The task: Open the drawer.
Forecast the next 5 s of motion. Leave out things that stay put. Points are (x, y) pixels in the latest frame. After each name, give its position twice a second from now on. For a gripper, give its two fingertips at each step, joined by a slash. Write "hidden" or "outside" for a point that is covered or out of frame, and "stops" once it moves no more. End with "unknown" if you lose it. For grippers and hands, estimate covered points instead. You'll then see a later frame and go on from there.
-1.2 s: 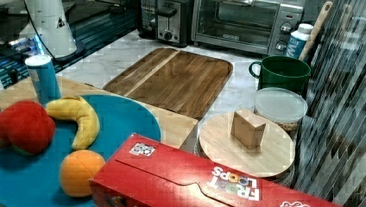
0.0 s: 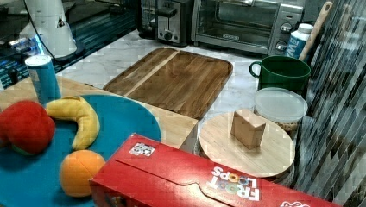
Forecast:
robot gripper: outside outside (182, 25)/(198, 17) (158, 54)/(178, 46) (122, 84)/(149, 74) (117, 94)/(144, 82) (134, 92)/(156, 78) (135, 95)/(158, 83) (136, 99)/(159, 88) (138, 102)/(161, 92) (135, 103)/(161, 93)

